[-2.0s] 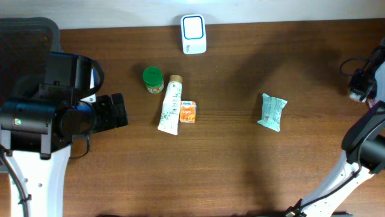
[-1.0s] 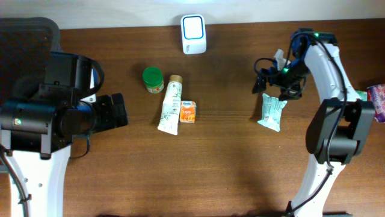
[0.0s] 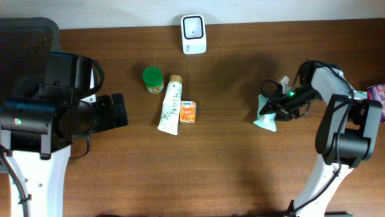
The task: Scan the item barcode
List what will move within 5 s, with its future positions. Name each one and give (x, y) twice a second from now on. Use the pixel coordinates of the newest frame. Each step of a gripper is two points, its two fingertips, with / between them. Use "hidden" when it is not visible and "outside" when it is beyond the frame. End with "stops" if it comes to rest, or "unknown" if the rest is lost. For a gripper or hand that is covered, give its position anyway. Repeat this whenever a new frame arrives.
light teal wipes packet: (268, 113) (244, 115) (239, 115) (238, 115) (238, 115) (237, 115) (239, 115) (252, 109) (250, 111) (241, 116) (231, 118)
robot's right gripper: (261, 114)/(268, 118) (228, 117)/(247, 119) (245, 96)/(269, 102) (242, 113)/(256, 122) (239, 113)/(248, 120) (237, 110)/(243, 115) (235, 116)/(237, 117) (245, 109)/(245, 109) (251, 103)/(251, 103) (242, 113)/(248, 112) (219, 120)/(229, 118)

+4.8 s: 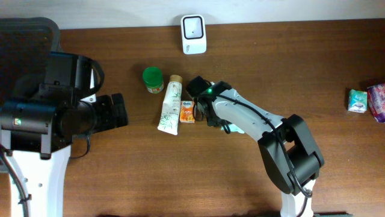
light teal wipes packet: (232, 118) (230, 117) (229, 117) (227, 118) (222, 105) (211, 72) (201, 39) (202, 16) (199, 17) (196, 17) (195, 24)
robot's right gripper: (225, 118)/(234, 117) (215, 105)/(239, 103) (212, 112)/(239, 110) (224, 118)/(238, 118) (227, 118)/(229, 118) (220, 108)/(220, 108) (205, 40)/(206, 40) (206, 26)/(206, 26) (204, 24)/(204, 24) (200, 15)/(200, 15) (199, 26)/(199, 26)

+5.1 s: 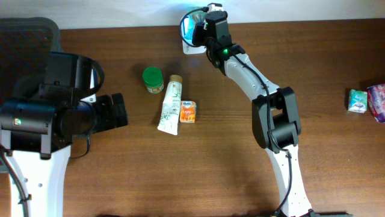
light teal wipes packet: (194, 25) (307, 59) (337, 73) (355, 82) stops
orange tissue pack: (188, 112) (188, 112) (188, 112) (188, 112) (188, 112) (188, 111) (190, 110) (192, 110) (193, 107) (197, 102) (206, 106)
robot's right gripper: (199, 26)/(200, 26) (313, 53)/(313, 53) (341, 65)/(361, 83) (241, 66)/(262, 75) (190, 103)/(215, 98) (180, 109)/(191, 105) (179, 120)/(190, 116) (188, 112)/(194, 110) (195, 114)/(195, 114) (199, 101)/(199, 101) (222, 107)/(226, 111)

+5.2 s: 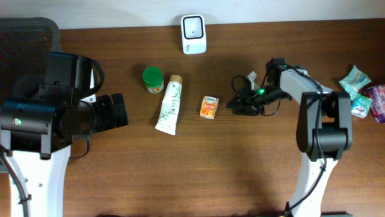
orange tissue pack: (209, 107) (209, 107) (209, 107) (209, 107) (208, 108) (208, 108) (212, 102) (213, 92) (214, 81) stops
robot's right gripper: (228, 107)/(235, 112) (212, 103)/(221, 106) (214, 104)/(222, 106) (213, 104)/(221, 106) (211, 106)/(218, 108) (212, 108)/(215, 109) (215, 102)/(215, 102) (219, 77)/(219, 77) (219, 79)/(219, 79) (235, 79)/(235, 79) (222, 83)/(222, 83)

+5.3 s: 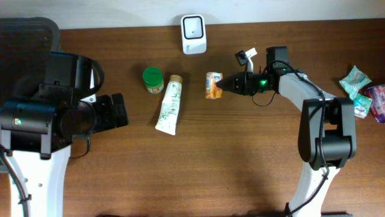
orange tissue pack: (214, 86) (210, 86) (205, 87) (204, 88) (216, 62) (206, 28) (235, 70) (244, 83) (244, 83) (242, 87) (239, 88)
robot's right gripper: (218, 85)/(218, 85) (216, 85)/(216, 85) (208, 86)/(208, 86) (208, 86)/(208, 86) (224, 63)/(224, 63) (209, 19)/(209, 19) (217, 5)/(217, 5) (238, 49)/(264, 49) (239, 74)/(250, 70) (239, 89)/(250, 89) (242, 89)/(245, 89)

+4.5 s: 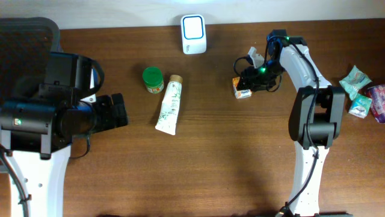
orange tissue pack: (242, 87) (239, 88) (226, 79) (213, 69) (205, 61) (216, 59) hidden hidden hidden (334, 76) (332, 77)
robot's right gripper: (239, 89)/(250, 89) (242, 89)/(245, 89) (239, 91)/(240, 91) (224, 66)/(224, 66) (207, 64)/(207, 64) (223, 43)/(223, 43) (205, 14)/(206, 14) (214, 18)/(214, 18) (319, 60)/(319, 60) (324, 68)/(348, 74) (256, 59)/(273, 69)

